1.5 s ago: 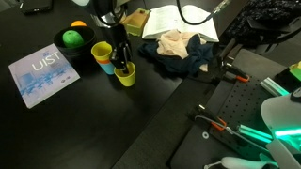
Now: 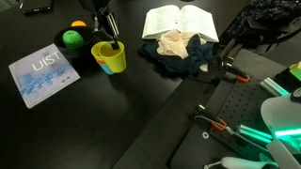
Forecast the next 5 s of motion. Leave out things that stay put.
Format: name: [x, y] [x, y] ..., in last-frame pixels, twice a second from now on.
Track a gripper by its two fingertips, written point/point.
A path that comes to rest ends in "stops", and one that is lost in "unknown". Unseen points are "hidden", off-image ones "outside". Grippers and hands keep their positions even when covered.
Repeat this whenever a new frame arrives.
yellow plastic cup: [113, 57] [103, 44] [97, 41] [94, 40] [94, 38] [93, 36] [94, 37] [95, 41] [97, 46] [103, 53] [103, 53]
gripper: [118, 48]/[117, 49] [107, 33]/[106, 34] [100, 29]/[100, 30] [92, 34]/[92, 35] [91, 31]/[91, 32] [97, 26]/[97, 27] [96, 27]/[96, 28] [95, 32]/[95, 33] [99, 36]/[99, 37] [103, 39]/[103, 42] [105, 36]/[103, 47]

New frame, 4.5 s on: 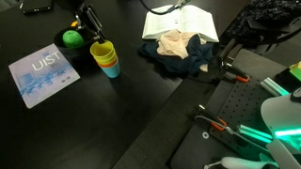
gripper: [104, 39]/[103, 42] [105, 35]/[103, 47] [102, 28]/[100, 44] [96, 12]/[93, 29] [95, 9]/[92, 25] stops

